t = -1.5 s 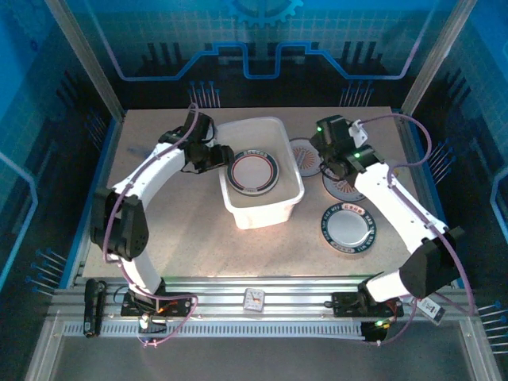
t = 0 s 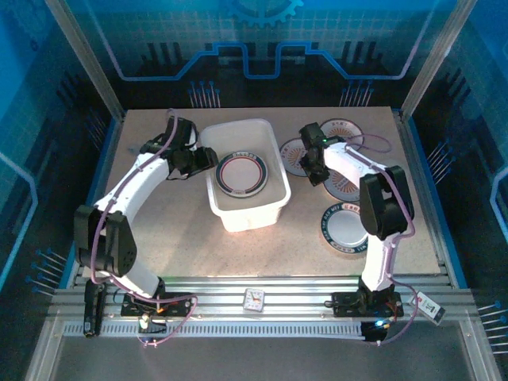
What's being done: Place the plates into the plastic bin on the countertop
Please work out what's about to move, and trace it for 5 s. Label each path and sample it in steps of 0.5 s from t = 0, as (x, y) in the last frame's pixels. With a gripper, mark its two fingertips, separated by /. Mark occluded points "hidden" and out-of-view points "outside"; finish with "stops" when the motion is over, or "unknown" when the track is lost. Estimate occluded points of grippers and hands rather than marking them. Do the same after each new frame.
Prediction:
orange sunburst plate: (302, 157) (301, 157) (300, 157) (299, 156) (300, 156) (301, 155) (301, 149) (299, 136) (296, 123) (278, 133) (255, 149)
robot's left gripper: (202, 168)/(215, 163) (199, 166)/(214, 159) (199, 165)/(214, 159) (199, 165)/(215, 158) (199, 165)/(215, 158) (199, 165)/(215, 158) (199, 164)/(215, 158) (201, 163)/(216, 157) (201, 162)/(217, 156) (185, 156)/(202, 149) (187, 160)/(204, 153)
robot's right gripper: (308, 169)/(315, 180) (307, 173)/(313, 183) (306, 172)/(311, 181) (307, 172)/(309, 177) (306, 172)/(307, 175) (309, 169)/(310, 170) (312, 166)/(312, 167) (321, 158)/(321, 158) (320, 138)/(320, 138) (280, 153)/(280, 154) (261, 166)/(261, 166)

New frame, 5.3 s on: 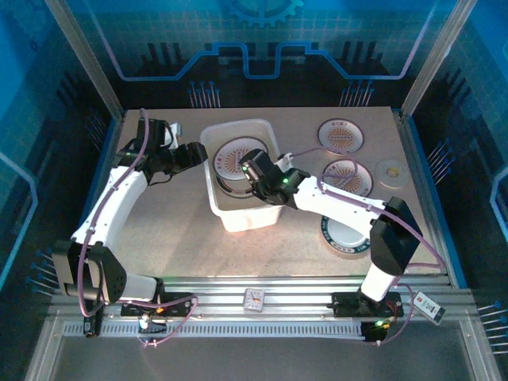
orange sunburst plate: (241, 159) (242, 160) (242, 160) (242, 160) (240, 161) (238, 165) (238, 167) (239, 169) stops
robot's right gripper: (256, 173)/(256, 173) (254, 177)/(254, 178) (254, 173)/(254, 173) (253, 173)/(253, 173) (252, 172)/(252, 173) (248, 176)/(248, 176) (247, 181)/(247, 181) (245, 180)/(248, 187) (244, 175)/(251, 194) (242, 145)/(259, 159) (300, 124)/(317, 134)

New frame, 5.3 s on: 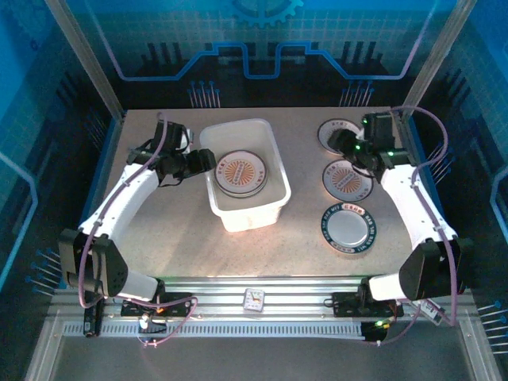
orange sunburst plate: (347, 180) (347, 180) (347, 180) (347, 180) (347, 180) (347, 180) (345, 178) (344, 177) (346, 171) (346, 156) (324, 147)
robot's right gripper: (332, 140)/(346, 151) (354, 173)/(368, 185) (353, 185)/(365, 195) (363, 190)/(374, 199) (362, 193)/(369, 199) (362, 191)/(368, 196) (364, 188)/(365, 190) (364, 184)/(364, 185) (366, 181)/(366, 181) (367, 169)/(368, 169) (352, 159)/(352, 160)

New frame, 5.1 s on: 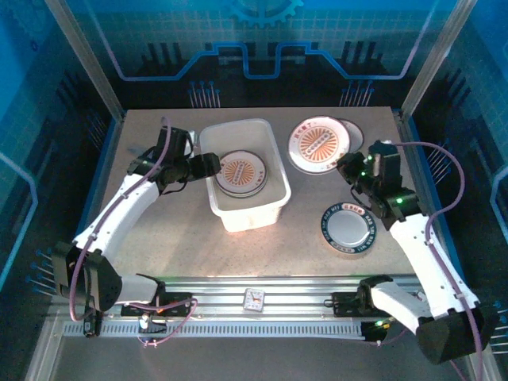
orange sunburst plate: (319, 145) (292, 147) (264, 149) (242, 152) (242, 158) (242, 163) (241, 161) (238, 163) (238, 166) (239, 169) (240, 171)
robot's left gripper: (198, 170)/(216, 165) (183, 170)/(199, 162) (178, 170)/(192, 161) (179, 170)/(193, 161) (179, 171)/(193, 162) (179, 175)/(194, 165) stops
robot's right gripper: (342, 159)/(343, 160) (297, 156)/(297, 157) (267, 160)/(267, 160) (259, 164)/(259, 165) (257, 170)/(257, 171) (256, 178)/(256, 178) (253, 173)/(253, 173) (250, 176)/(250, 176) (248, 178)/(248, 179) (248, 183)/(248, 184) (243, 180)/(247, 192)

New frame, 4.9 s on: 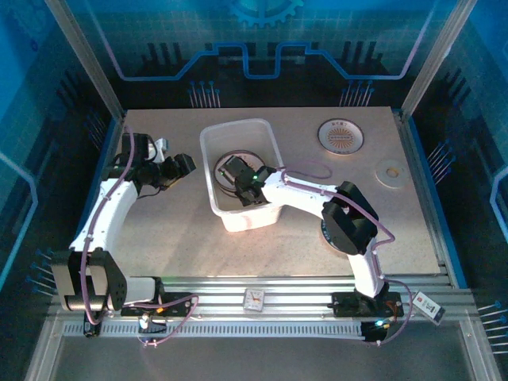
orange sunburst plate: (341, 137) (341, 137) (341, 137) (341, 137) (341, 137) (341, 137) (341, 137) (341, 137) (340, 136) (338, 136) (339, 147)
robot's left gripper: (180, 177)/(194, 167) (180, 176)/(194, 166) (176, 175)/(191, 164) (188, 174)/(204, 165) (194, 169)/(211, 160) stops
robot's right gripper: (244, 181)/(247, 190) (241, 176)/(250, 197) (236, 163)/(254, 185) (261, 131)/(279, 145) (330, 136)/(336, 144) (340, 153)/(341, 155) (346, 148)/(349, 153) (345, 153)/(349, 159) (346, 149)/(348, 155) (346, 151)/(346, 153) (348, 161)/(348, 161)

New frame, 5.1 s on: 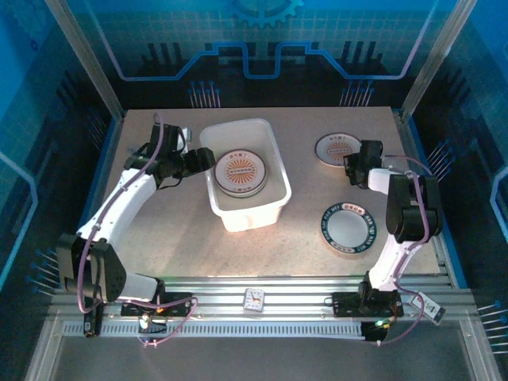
orange sunburst plate: (339, 150) (338, 141) (325, 120) (269, 133) (248, 158) (247, 165) (241, 167) stops
robot's left gripper: (195, 167)/(212, 160) (195, 165)/(212, 159) (193, 165)/(210, 159) (188, 167)/(205, 161) (187, 170)/(204, 164) (184, 170)/(201, 164) stops
robot's right gripper: (347, 164)/(348, 165) (349, 160)/(349, 161) (343, 133)/(343, 134) (288, 149)/(288, 149) (268, 169)/(269, 169) (264, 179)/(264, 179) (255, 180)/(256, 180) (253, 184)/(253, 184) (250, 189)/(250, 189) (249, 189)/(249, 190) (246, 186)/(248, 192)

